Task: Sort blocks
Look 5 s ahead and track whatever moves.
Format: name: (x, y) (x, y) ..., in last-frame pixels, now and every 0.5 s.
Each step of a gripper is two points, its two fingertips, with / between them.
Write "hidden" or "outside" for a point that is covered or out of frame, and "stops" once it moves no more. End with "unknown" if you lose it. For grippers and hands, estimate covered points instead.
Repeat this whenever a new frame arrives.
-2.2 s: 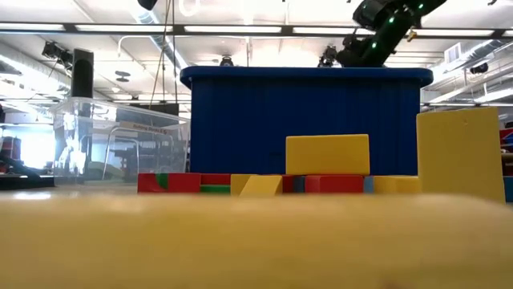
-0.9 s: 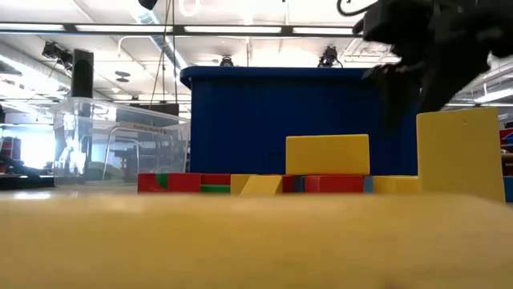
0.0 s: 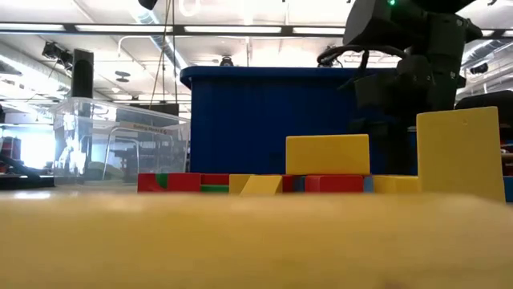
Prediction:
yellow cylinder block: hidden (372, 93) (340, 4) (337, 47) hidden hidden hidden hidden hidden hidden hidden
robot's left gripper: outside outside outside (215, 4)/outside stops
robot's right gripper: (413, 203)/(394, 199) (391, 108)/(378, 111) (338, 4)/(335, 14) (336, 56)/(341, 58) (345, 92)/(353, 93) (345, 65)/(355, 68) (335, 43)/(340, 51) outside/(352, 13) (408, 12)/(388, 47) (427, 59)/(390, 92) (427, 88)/(379, 112)

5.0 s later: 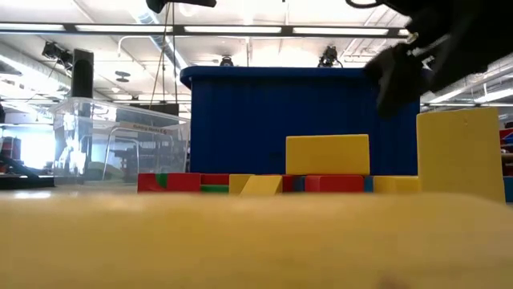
robot's left gripper: (216, 4)/outside (217, 5)/outside (224, 19)/(232, 5) stops
robot's right gripper: (427, 88)/(379, 112) (455, 150)/(401, 156) (436, 174)/(394, 172) (485, 146)/(436, 147) outside/(458, 165) (495, 211)/(462, 202) (477, 192)/(475, 191) (475, 179)/(423, 174) (456, 185)/(403, 181) (446, 200)/(416, 197) (418, 194)/(404, 192)

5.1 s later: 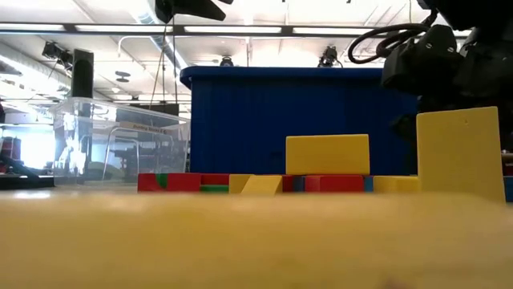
yellow rectangular block: (328, 155) (328, 155) (328, 155) (328, 155) (328, 155) (328, 155) (328, 155) (328, 155) (329, 154) (329, 120) (326, 64)
robot's left gripper: (225, 18)/(233, 1) (225, 18)/(233, 2) (225, 18)/(233, 2) (226, 17)/(234, 0) (226, 17)/(234, 0) (229, 11)/outside outside outside outside outside (245, 8)/outside
robot's right gripper: (418, 194)/(405, 193) (414, 151)/(399, 154) (337, 28)/(336, 38) (335, 54)/(339, 54) (343, 92)/(349, 91) (345, 52)/(356, 56) (360, 4)/(353, 28) (335, 43)/(319, 71) (335, 103)/(317, 128) (349, 159)/(330, 166) (353, 139)/(341, 142)

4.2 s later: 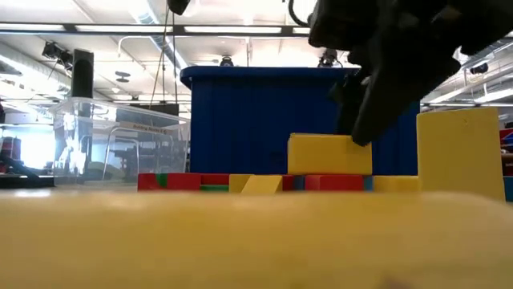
yellow rectangular block: (330, 154) (327, 98) (324, 41) (336, 50) hidden hidden hidden hidden hidden hidden hidden
red arch block: (168, 183) (168, 183) (168, 183) (168, 183) (168, 183) (168, 183) (168, 183) (168, 183) (168, 183) (161, 183) (155, 183)
robot's left gripper: outside (245, 7)/outside (241, 8)/outside outside outside (216, 22)/(218, 4) (171, 119)/(176, 113) (192, 164)/(204, 162) (187, 180)/(200, 180) (176, 170)/(189, 173) (194, 166)/(204, 166)
robot's right gripper: (354, 137)/(332, 152) (349, 165)/(334, 167) (345, 64)/(337, 73) (336, 47)/(342, 50) (351, 90)/(360, 90) (343, 41)/(351, 51) (345, 43)/(349, 52) (344, 64)/(349, 70) (342, 64)/(347, 71) (343, 61)/(347, 69) (343, 57)/(348, 66)

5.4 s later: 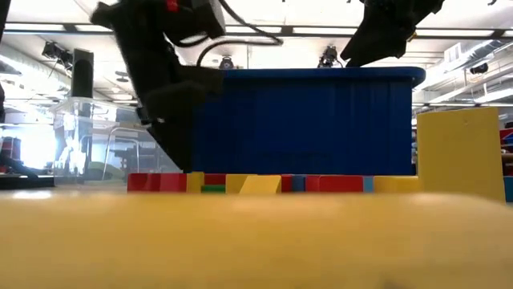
yellow arch block: (192, 182) (193, 183) (194, 183) (196, 182) (202, 152) (228, 47) hidden hidden hidden hidden hidden
robot's left gripper: (184, 168)/(189, 172) (198, 169)/(187, 177) (197, 177)/(191, 183) (197, 186)/(190, 190) (201, 166)/(197, 165) (238, 20)/(238, 6) outside outside outside (219, 38)/(228, 20) (220, 67)/(230, 55)
robot's right gripper: (343, 57)/(348, 66) (343, 57)/(348, 66) (344, 56)/(348, 66) (344, 56)/(348, 66) (348, 25)/(347, 38) outside outside outside outside outside (344, 61)/(350, 58)

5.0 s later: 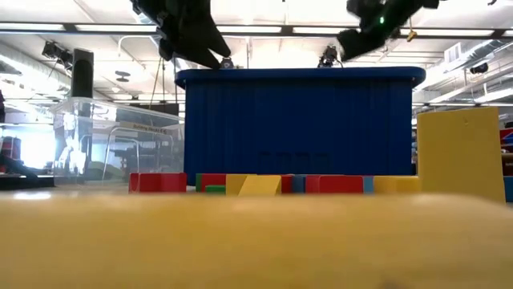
yellow cube block: (240, 185) (240, 185) (240, 185) (240, 185) (240, 185) (240, 185) (242, 185) (244, 185) (245, 168) (246, 128) (247, 88)
robot's left gripper: (220, 67)/(230, 55) (221, 66)/(231, 53) (222, 65)/(231, 51) (223, 63)/(230, 49) (222, 59)/(226, 37) (237, 109)/(227, 103) (241, 177)/(229, 180) (244, 185)/(232, 185) (243, 194)/(235, 193) (241, 192)/(236, 191) (243, 97)/(239, 89)
robot's right gripper: (344, 61)/(350, 58) (351, 91)/(357, 91) (351, 106)/(356, 106) (348, 84)/(361, 87) (360, 2)/(356, 31) (357, 29)/(349, 54) (309, 41)/(309, 66) (298, 47)/(299, 70) (298, 45)/(299, 67) (298, 45)/(299, 65) outside

